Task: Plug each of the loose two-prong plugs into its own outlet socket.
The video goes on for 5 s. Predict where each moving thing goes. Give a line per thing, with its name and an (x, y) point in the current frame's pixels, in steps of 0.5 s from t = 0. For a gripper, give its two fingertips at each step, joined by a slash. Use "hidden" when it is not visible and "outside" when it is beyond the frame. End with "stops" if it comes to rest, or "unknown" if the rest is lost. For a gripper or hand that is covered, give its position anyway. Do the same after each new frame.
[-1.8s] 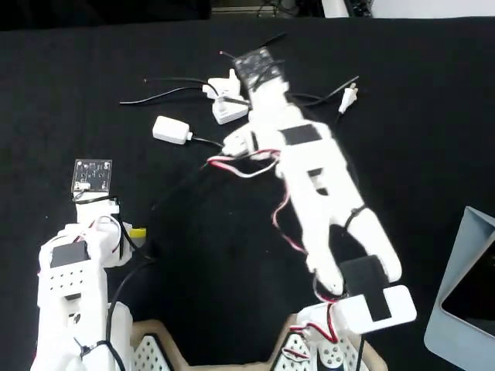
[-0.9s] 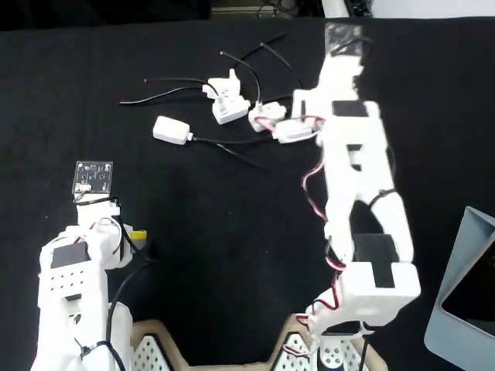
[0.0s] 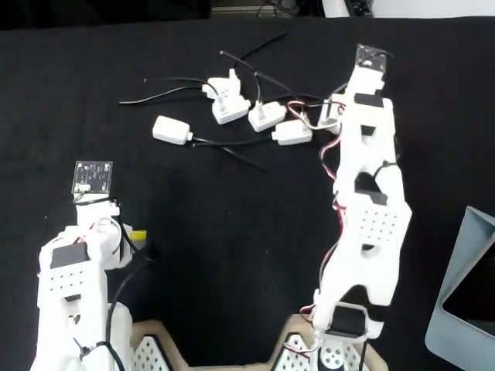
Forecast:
white two-prong plug with black cord: hidden hidden hidden hidden hidden hidden (342, 189) hidden hidden (327, 200) (327, 200)
right gripper: (340, 98)/(359, 104) (343, 100)/(360, 105) (346, 101)/(362, 106) (343, 109)/(357, 113) (340, 117)/(351, 121) (347, 131)/(355, 137) (342, 186)/(345, 196) (327, 196)/(331, 206) stops

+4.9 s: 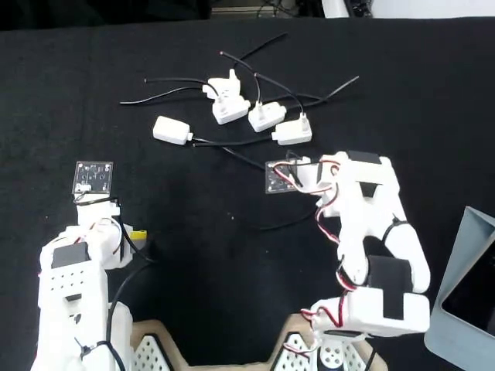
white two-prong plug with black cord: (327, 200) hidden hidden hidden hidden hidden hidden hidden hidden hidden (252, 155)
left gripper: (145, 240)/(102, 243) (145, 240)/(102, 243) (145, 240)/(102, 243) (145, 240)/(102, 243) (145, 240)/(102, 243) (145, 241)/(104, 243) (145, 241)/(104, 243) (145, 241)/(104, 243) (145, 241)/(104, 243) (142, 228)/(99, 231) (135, 197)/(86, 199)
right gripper: (329, 196)/(332, 205) (332, 200)/(334, 210) (316, 203)/(316, 213) (274, 204)/(277, 208) (244, 203)/(253, 197) (248, 206)/(256, 199) (255, 208)/(262, 201) (254, 205)/(262, 198) (253, 202)/(261, 195) (252, 190)/(260, 184) (249, 165)/(259, 161)

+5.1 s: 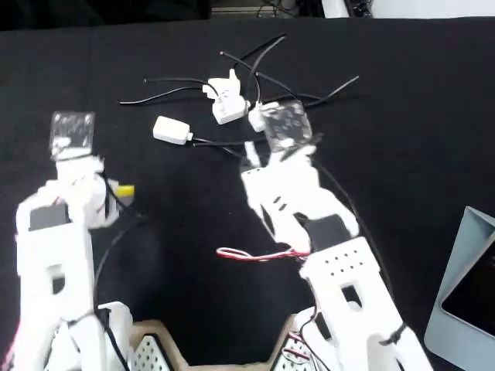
white two-prong plug with black cord: (252, 155) (268, 150) (277, 147) (277, 149) (277, 150) (277, 150) (277, 150) (277, 150) (277, 150) (277, 150) (270, 157)
white outlet socket with black cord: (172, 131) (172, 131) (173, 131) (178, 128) (181, 139) (174, 176) (172, 189) (173, 185) (176, 185) (191, 192) (198, 195)
left gripper: (133, 190)/(84, 193) (154, 163)/(120, 148) (173, 146)/(150, 120) (183, 141)/(165, 119) (180, 152)/(168, 133) (168, 190)/(160, 169) (167, 203)/(159, 182) (172, 198)/(161, 179) (180, 197)/(168, 179) (197, 204)/(184, 185) (195, 202)/(168, 187)
right gripper: (248, 160)/(258, 157) (263, 155)/(273, 153) (272, 153)/(282, 151) (272, 154)/(282, 152) (272, 155)/(282, 153) (272, 155)/(282, 153) (272, 155)/(282, 153) (272, 155)/(282, 153) (272, 155)/(282, 153) (272, 155)/(282, 153) (265, 163)/(275, 160)

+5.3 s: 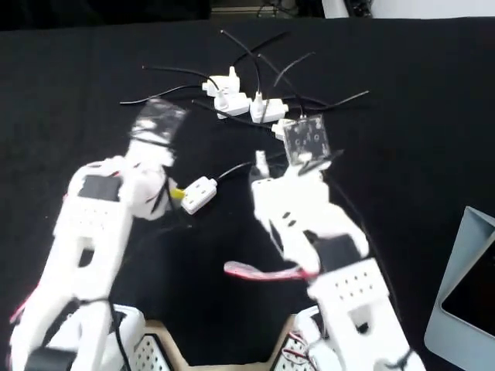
white two-prong plug with black cord: (262, 165) (217, 206) (200, 230) (201, 227) (201, 219) hidden hidden hidden hidden hidden hidden
left gripper: (184, 195)/(144, 185) (173, 183)/(126, 181) (187, 195)/(141, 189) (171, 200)/(125, 197) (124, 186)/(77, 198) (118, 202)/(76, 213) (113, 202)/(71, 214) (113, 202)/(71, 214) (112, 202)/(71, 214) (113, 204)/(72, 215) (113, 204)/(78, 212)
right gripper: (258, 170)/(268, 167) (215, 213)/(224, 207) (198, 237)/(207, 230) (198, 234)/(206, 227) (196, 225)/(204, 217) (195, 199)/(203, 192) (192, 198)/(200, 192) (193, 196)/(202, 189) (191, 191)/(199, 184) (209, 163)/(220, 157) (233, 157)/(246, 151)

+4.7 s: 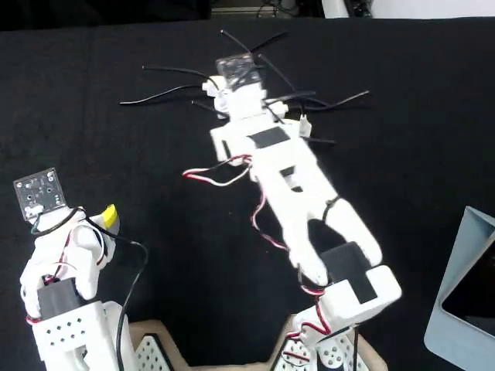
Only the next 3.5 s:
left gripper: (114, 205)/(73, 215) (113, 204)/(81, 211) (113, 202)/(89, 207) (112, 201)/(97, 202) (126, 216)/(110, 215) (141, 231)/(122, 228) stops
right gripper: (223, 146)/(235, 140) (240, 164)/(253, 159) (258, 183)/(270, 178) (275, 201)/(288, 197) (282, 226)/(294, 222) (289, 250)/(300, 247) stops

